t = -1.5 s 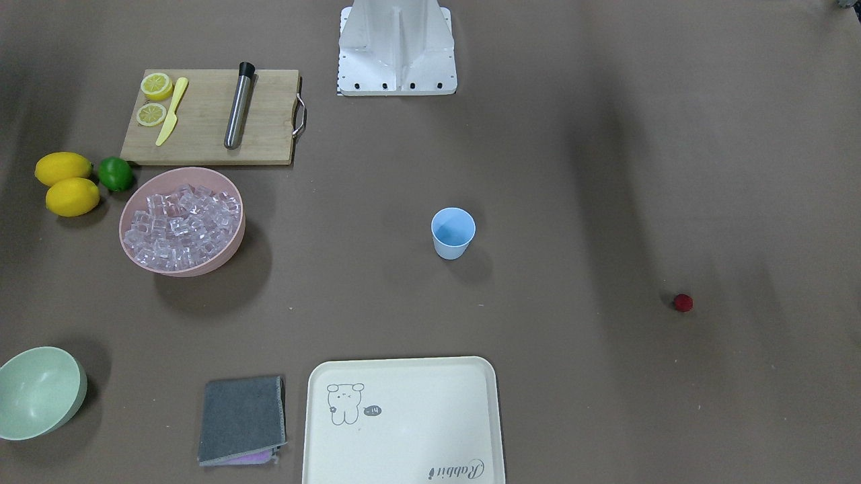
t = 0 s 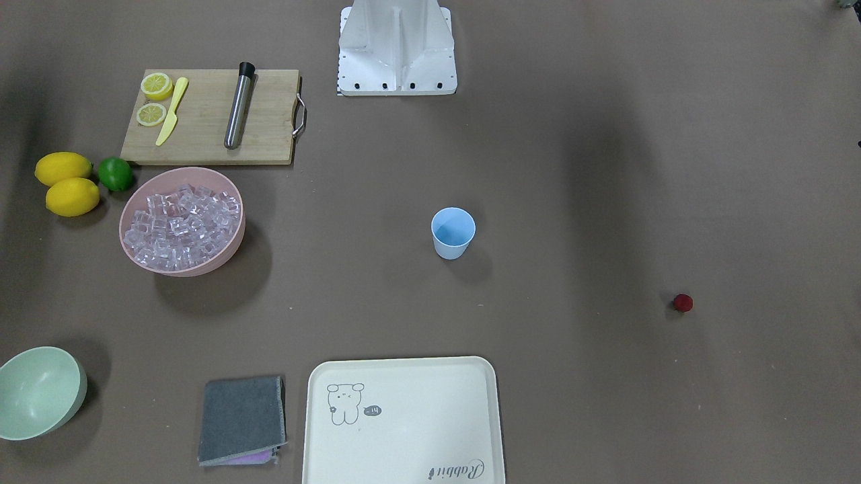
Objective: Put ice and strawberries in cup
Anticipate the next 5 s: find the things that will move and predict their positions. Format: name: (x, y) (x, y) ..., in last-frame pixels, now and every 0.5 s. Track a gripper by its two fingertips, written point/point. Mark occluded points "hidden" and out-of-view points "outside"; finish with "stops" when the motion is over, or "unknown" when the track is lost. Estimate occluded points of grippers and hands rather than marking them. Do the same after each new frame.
clear ice cube: (186, 203) (186, 203) (186, 203) (186, 203) (186, 203) (186, 203) (185, 204) (182, 205) (186, 202) (194, 195) (261, 196)
robot's left gripper: outside/(836, 157) (815, 199)/(771, 178) (777, 211)/(732, 193) (771, 217)/(725, 198) (771, 222)/(724, 202) (768, 222)/(722, 203) (765, 222)/(719, 203) (763, 224)/(716, 205) stops
robot's right gripper: outside outside (95, 223)/(38, 219) (148, 222)/(97, 216) (188, 210)/(142, 207) (205, 202)/(154, 200) (207, 202)/(161, 201) (195, 205)/(173, 204) (185, 207)/(172, 206) (198, 194)/(185, 193) (267, 188)/(254, 188)

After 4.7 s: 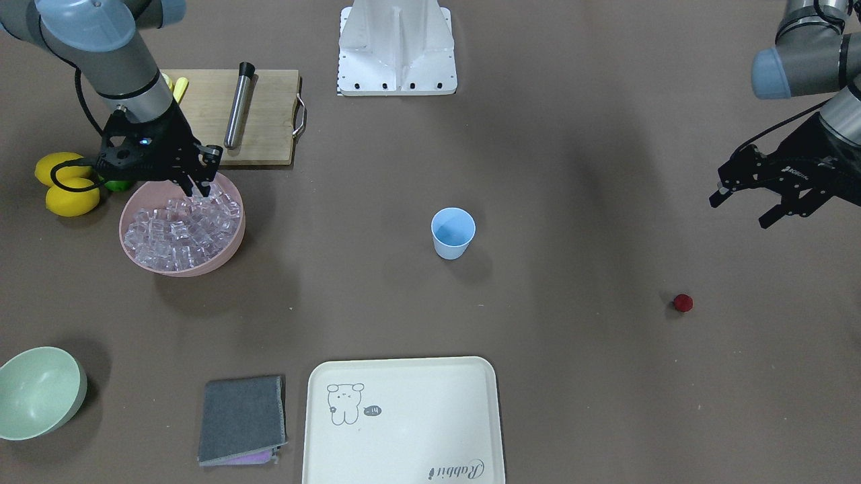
clear ice cube: (196, 192) (292, 199) (384, 205) (422, 210) (453, 215) hidden hidden hidden hidden hidden hidden
robot's left gripper: (759, 225)/(713, 205) (756, 226)/(710, 207) (756, 227)/(710, 208) (757, 227)/(711, 208) (757, 227)/(712, 208) (758, 227)/(712, 208) (773, 229)/(726, 211) (786, 232)/(738, 213) stops
robot's right gripper: (216, 192)/(203, 192) (295, 191)/(283, 190) (391, 208)/(379, 205) (449, 227)/(437, 223) (459, 218)/(446, 214) (455, 213)/(410, 199) (339, 216)/(286, 202) (230, 240)/(173, 233) (188, 256)/(137, 252) (189, 251)/(151, 248) (198, 249)/(163, 246)

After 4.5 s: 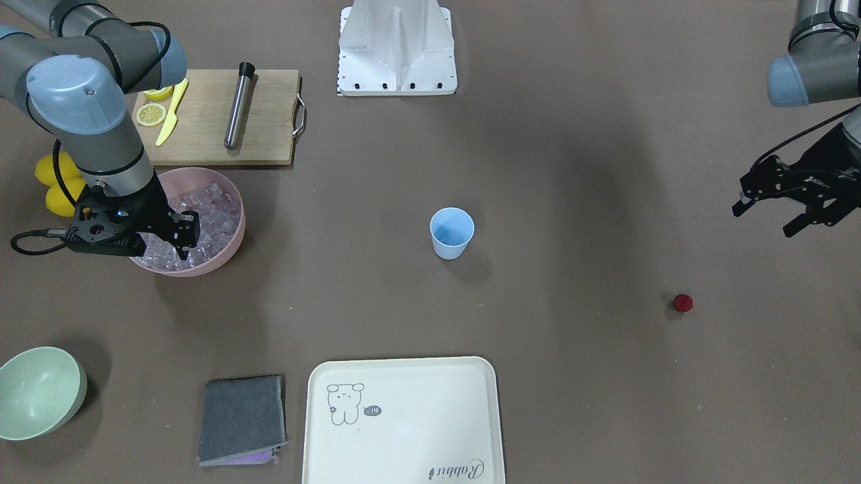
clear ice cube: (165, 249) (169, 250) (173, 252) (212, 242) (282, 223) (351, 205) (410, 211) (445, 220) (443, 231) stops
robot's right gripper: (189, 251)/(152, 248) (199, 249)/(164, 246) (193, 251)/(168, 249) (184, 251)/(164, 250) (234, 226)/(215, 223) (363, 205)/(347, 201) (443, 218)/(427, 213) (455, 216)/(437, 210) (464, 219)/(418, 203) (385, 255)/(337, 233) (275, 240)/(219, 226)

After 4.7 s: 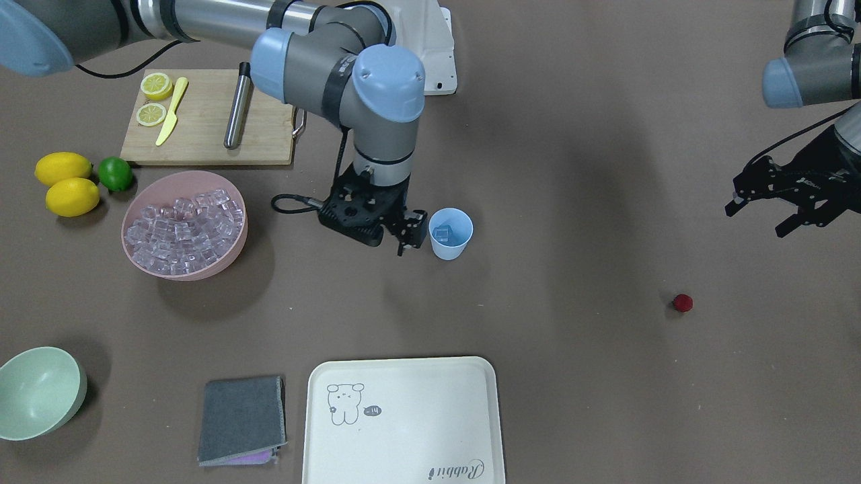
robot's right gripper: (347, 258)/(297, 238) (254, 235)/(198, 224) (227, 228)/(175, 229) (222, 223)/(170, 236) (224, 224)/(175, 236) (222, 227)/(181, 237) (219, 230)/(181, 239) (216, 233)/(190, 240) (207, 237)/(184, 244) (210, 238)/(186, 245) (208, 238)/(192, 243)

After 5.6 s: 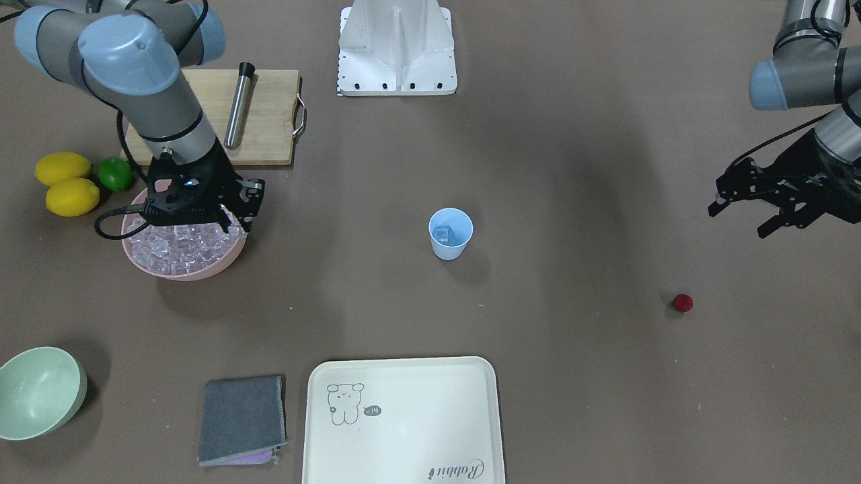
clear ice cube: (235, 230) (353, 204) (397, 214) (432, 228) (452, 235) stops
robot's left gripper: (758, 234)/(711, 214) (753, 234)/(707, 214) (753, 234)/(707, 214) (753, 234)/(707, 214) (753, 234)/(707, 214) (744, 240)/(697, 217) (732, 253)/(684, 229) (738, 261)/(690, 240) (743, 272)/(696, 254) (735, 305)/(683, 292) (719, 316)/(670, 302)
robot's right gripper: (245, 228)/(229, 229) (363, 203)/(348, 201) (444, 217)/(430, 213) (455, 219)/(438, 215) (457, 221)/(412, 211) (348, 234)/(298, 223) (158, 241)/(92, 239) outside outside outside outside

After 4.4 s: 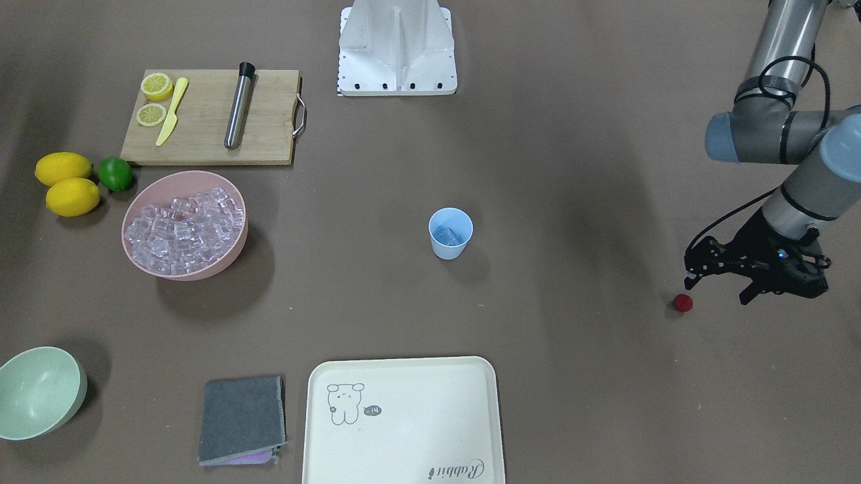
red strawberry: (682, 302) (682, 302) (682, 302) (683, 302) (679, 300) (648, 285) (618, 270) (536, 242) (436, 211) (449, 220) (458, 228)
robot's left gripper: (740, 300)/(689, 285) (720, 315)/(671, 301) (715, 316)/(668, 303) (705, 315)/(673, 305) (696, 312)/(667, 304) (681, 307)/(664, 301) (621, 278)/(606, 272) (500, 235)/(487, 228) (437, 221)/(424, 214) (458, 232)/(445, 227) (462, 235)/(448, 230)

